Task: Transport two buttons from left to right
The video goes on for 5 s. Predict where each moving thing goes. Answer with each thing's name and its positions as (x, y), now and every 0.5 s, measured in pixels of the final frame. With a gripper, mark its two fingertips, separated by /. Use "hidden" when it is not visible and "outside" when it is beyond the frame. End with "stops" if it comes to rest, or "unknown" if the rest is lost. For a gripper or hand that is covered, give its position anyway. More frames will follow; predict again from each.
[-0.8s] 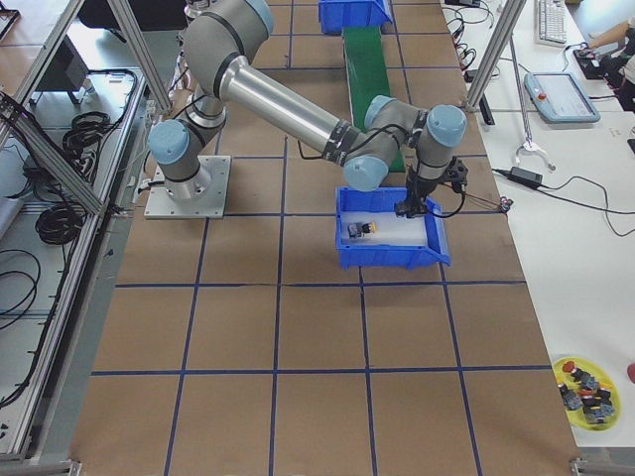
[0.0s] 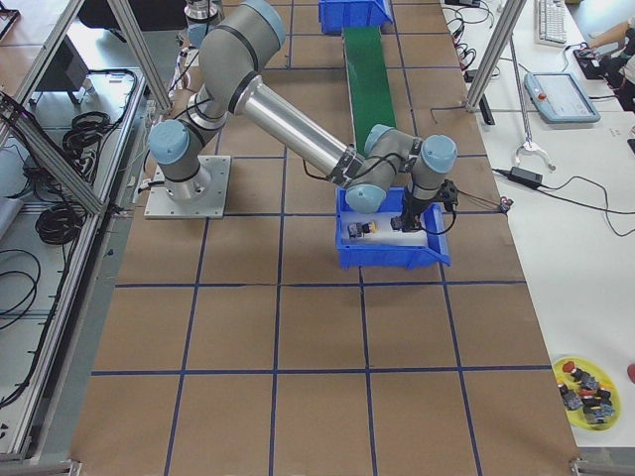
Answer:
robot's right gripper: (404, 220)/(405, 232) (399, 223)/(400, 234) (402, 219)/(405, 238) (405, 211)/(409, 236) (404, 185)/(408, 211) (393, 124)/(399, 147) (366, 79)/(366, 99) (347, 64)/(345, 84) stops

